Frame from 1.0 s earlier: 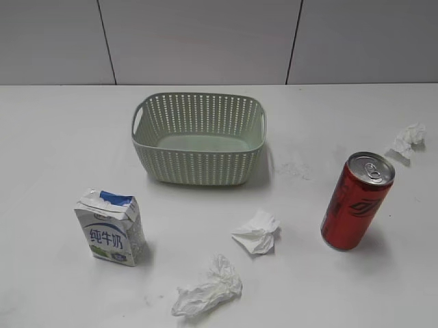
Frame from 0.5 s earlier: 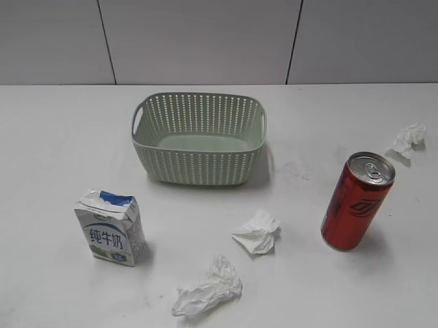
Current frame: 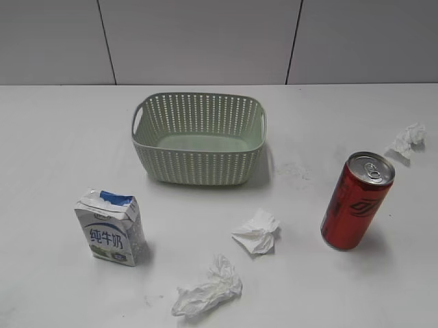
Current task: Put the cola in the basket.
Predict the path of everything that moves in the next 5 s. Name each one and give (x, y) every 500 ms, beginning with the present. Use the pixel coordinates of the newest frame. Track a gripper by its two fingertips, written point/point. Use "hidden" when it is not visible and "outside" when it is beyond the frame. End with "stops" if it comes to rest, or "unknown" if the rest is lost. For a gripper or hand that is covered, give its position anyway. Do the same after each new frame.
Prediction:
red cola can: (357, 201) (357, 201) (358, 201) (358, 201) (352, 162) (340, 80) (277, 49) (210, 97) (199, 122) (196, 121) (195, 121)
black robot gripper: outside (429, 136)/(436, 127) (345, 165)/(397, 152) (338, 196)/(389, 181) (329, 171)/(378, 155) (316, 87)/(366, 70) (257, 57)/(302, 39) (194, 108)/(229, 88) (182, 125)/(216, 105) (175, 106)/(212, 86) (234, 38)/(274, 22)

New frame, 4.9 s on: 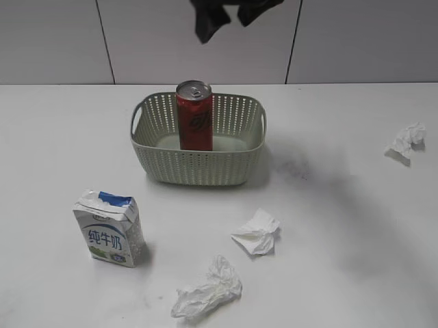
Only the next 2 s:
black robot gripper: (203, 43)/(244, 26) (394, 14)/(431, 1) outside outside outside

